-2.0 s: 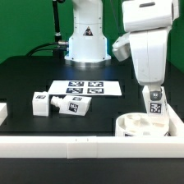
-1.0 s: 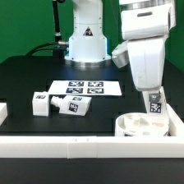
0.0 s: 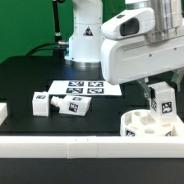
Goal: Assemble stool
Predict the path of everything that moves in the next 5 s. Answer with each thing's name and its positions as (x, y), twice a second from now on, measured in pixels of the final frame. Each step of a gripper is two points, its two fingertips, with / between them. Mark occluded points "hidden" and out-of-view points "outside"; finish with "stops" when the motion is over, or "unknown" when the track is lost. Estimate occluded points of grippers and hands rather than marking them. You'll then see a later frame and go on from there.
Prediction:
white stool leg: (163, 103) (162, 104) (168, 107) (169, 108) (170, 108) (170, 108) (170, 108) (170, 108) (171, 109) (171, 109) (169, 110)
gripper: (154, 97)/(171, 93) (153, 96)/(172, 94) (166, 95)/(181, 98) (169, 95)/outside (166, 90)/outside (160, 94)/outside (164, 97)/outside (181, 101)/(182, 90) outside/(168, 95) (179, 104)/(168, 97) (173, 103)/(170, 97)

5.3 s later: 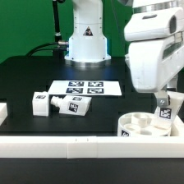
white stool leg: (168, 111) (169, 110) (168, 110) (166, 110) (164, 110) (162, 111) (162, 112) stops
gripper: (167, 104)/(170, 98) (163, 105)/(176, 99) (158, 104)/(178, 101) (156, 102)/(175, 103) (162, 100)/(172, 103) (168, 99)/(173, 104) (164, 83)/outside (154, 88)/outside (149, 90)/outside (149, 93)/(178, 87) (158, 105)/(167, 95)

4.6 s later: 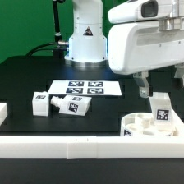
white stool leg: (162, 112) (160, 113) (158, 114) (158, 114) (153, 114) (152, 114) (159, 115) (164, 115) (165, 115) (169, 115) (170, 115)
round white stool seat: (147, 129) (146, 129) (143, 129) (143, 129) (142, 129) (144, 129) (146, 128) stops
gripper: (150, 95)/(176, 88) (157, 105)/(163, 95) (162, 106)/(156, 96) (161, 108)/(155, 98) (155, 106)/(152, 101) (152, 106)/(155, 101) (155, 103)/(171, 102) (157, 102)/(176, 103) (159, 102)/(177, 104) (167, 101)/(178, 105) (173, 101)/(173, 106)

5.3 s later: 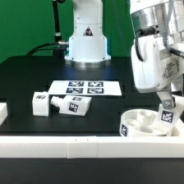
gripper: (177, 101)/(172, 107) (176, 94)/(165, 102) (157, 73)/(145, 79) (157, 74)/(146, 80) (136, 75)/(128, 81) (125, 77)/(121, 82) (116, 79)/(137, 81) (109, 81)/(141, 80) (95, 86)/(127, 82) (91, 89)/(110, 84) (82, 94)/(88, 88)

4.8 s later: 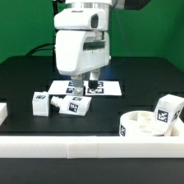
white stool leg: (73, 105) (73, 105) (73, 105) (73, 105) (72, 105) (71, 105) (67, 105) (63, 104) stops
white stool leg: (41, 103) (41, 103) (41, 103) (41, 103) (41, 103) (41, 103) (37, 103) (34, 103) stops
gripper: (82, 93)/(93, 88) (81, 95)/(86, 89) (83, 98)/(91, 93) (100, 103)/(109, 96) (86, 102)/(97, 94) (77, 110)/(86, 97) (68, 109)/(78, 97) (69, 108)/(79, 96) (70, 103)/(81, 93) (69, 107)/(80, 96) (66, 111)/(77, 99)

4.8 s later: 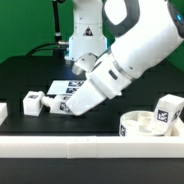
white stool leg: (63, 104) (64, 103) (76, 96) (94, 85) (101, 79) (95, 79) (84, 77) (88, 74) (108, 78) (136, 74) (132, 79)
gripper: (69, 110)/(78, 99) (69, 108)/(74, 102) (77, 102)/(82, 97) (95, 88)/(100, 84) (98, 82)/(105, 79) (96, 78)/(104, 76) (87, 72)/(97, 72) (62, 70)/(74, 70) (102, 74)/(115, 73) (124, 72)/(138, 69) (123, 78)/(137, 75)

